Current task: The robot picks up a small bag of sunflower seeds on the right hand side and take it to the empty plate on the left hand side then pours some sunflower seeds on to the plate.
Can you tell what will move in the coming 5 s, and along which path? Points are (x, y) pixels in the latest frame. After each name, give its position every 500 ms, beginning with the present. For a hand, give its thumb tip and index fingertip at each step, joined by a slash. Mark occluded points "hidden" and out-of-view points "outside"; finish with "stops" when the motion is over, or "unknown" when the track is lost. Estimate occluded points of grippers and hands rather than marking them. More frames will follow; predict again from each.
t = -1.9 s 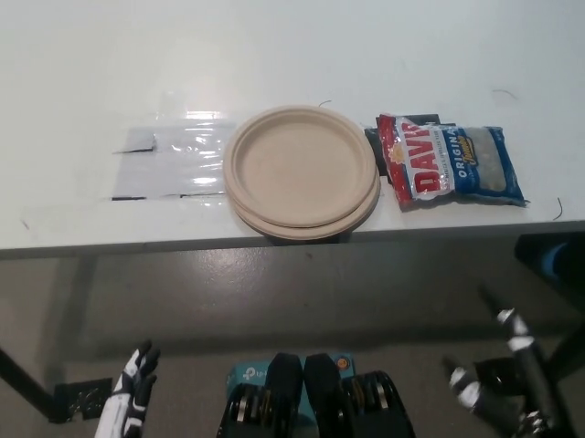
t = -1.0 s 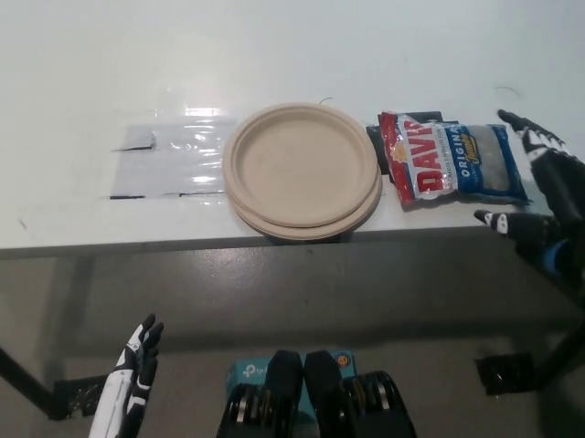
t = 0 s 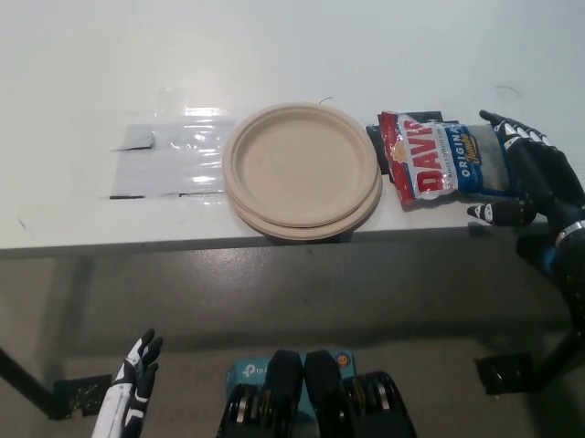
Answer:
red and blue sunflower seed bag: (450, 161) (450, 161) (450, 161) (450, 161) (448, 154) (446, 139) (429, 138) (416, 140) (420, 137) (390, 110) (366, 136)
beige paper plate: (300, 165) (300, 165) (300, 165) (300, 165) (300, 165) (300, 165) (300, 165) (300, 165) (300, 165) (300, 165) (298, 177)
left robot hand: (155, 365)/(152, 330) (155, 368)/(151, 334) (156, 371)/(151, 335) (156, 373)/(150, 337) (154, 378)/(147, 342) (150, 379)/(141, 343) (147, 376)/(138, 341) (146, 367)/(138, 332) stops
right robot hand: (468, 211)/(481, 113) (463, 211)/(475, 116) (458, 211)/(470, 121) (453, 206)/(466, 121) (449, 190)/(468, 122) (454, 164)/(475, 120) (439, 159)/(450, 118) (424, 159)/(427, 118) (427, 153)/(430, 113) (400, 130)/(393, 89) (383, 151)/(364, 108)

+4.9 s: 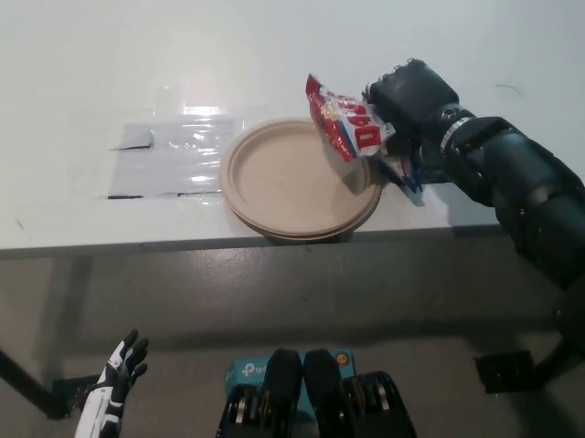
red and blue sunflower seed bag: (366, 133) (366, 146) (367, 128) (360, 124) (354, 117) (355, 119) (361, 125) (353, 136) (336, 156) (334, 158) (368, 123)
left robot hand: (144, 367)/(135, 331) (147, 366)/(138, 330) (147, 367)/(138, 331) (146, 364)/(137, 328) (144, 364)/(136, 328) (143, 366)/(135, 330) (141, 364)/(134, 327) (141, 357)/(134, 321) (141, 351)/(134, 315) (142, 349)/(135, 313) (140, 358)/(133, 322)
right robot hand: (383, 150)/(366, 106) (383, 158)/(358, 117) (387, 137)/(363, 100) (378, 128)/(352, 98) (375, 124)/(348, 95) (373, 126)/(350, 98) (378, 143)/(358, 107) (366, 158)/(346, 121) (344, 180)/(324, 154) (342, 185)/(324, 164) (377, 148)/(366, 112)

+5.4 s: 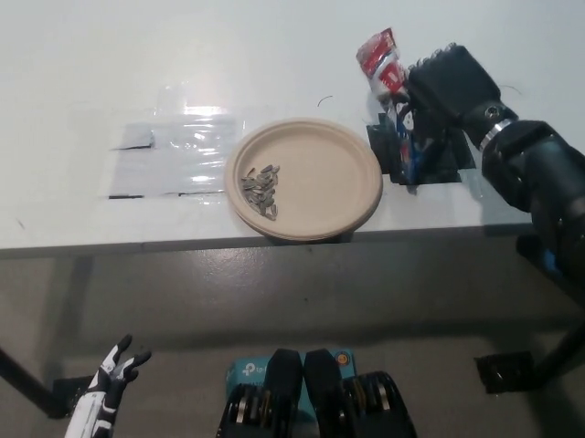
red and blue sunflower seed bag: (399, 102) (390, 135) (399, 141) (404, 146) (400, 151) (394, 169) (396, 183) (400, 185) stops
left robot hand: (136, 373)/(129, 337) (135, 373)/(128, 339) (125, 377)/(126, 338) (116, 382)/(125, 339) (116, 382)/(125, 339) (116, 380)/(125, 338) (116, 380)/(125, 337) (104, 379)/(116, 335) (103, 381)/(116, 336) (110, 365)/(124, 323) (124, 349)/(141, 307)
right robot hand: (404, 118)/(402, 87) (404, 150)/(396, 119) (413, 158)/(398, 110) (418, 166)/(396, 101) (407, 177)/(392, 112) (383, 213)/(370, 144) (390, 254)/(368, 171) (400, 205)/(377, 116) (408, 160)/(392, 45) (465, 177)/(483, 11) outside

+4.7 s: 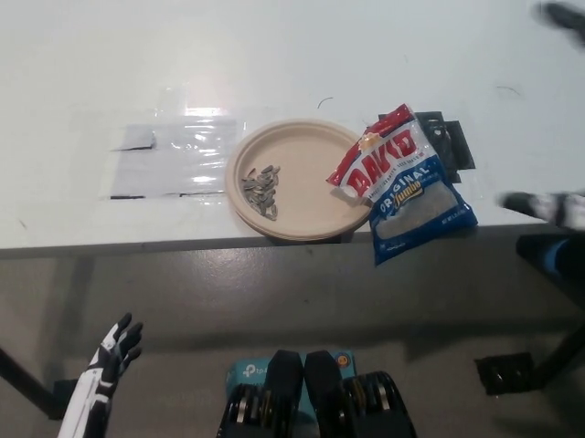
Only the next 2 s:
left robot hand: (115, 355)/(129, 315) (131, 346)/(149, 302) (127, 360)/(147, 316) (124, 369)/(146, 325) (123, 370)/(144, 326)
right robot hand: (502, 201)/(541, 9) outside outside (402, 424)/(444, 342) (391, 433)/(429, 346)

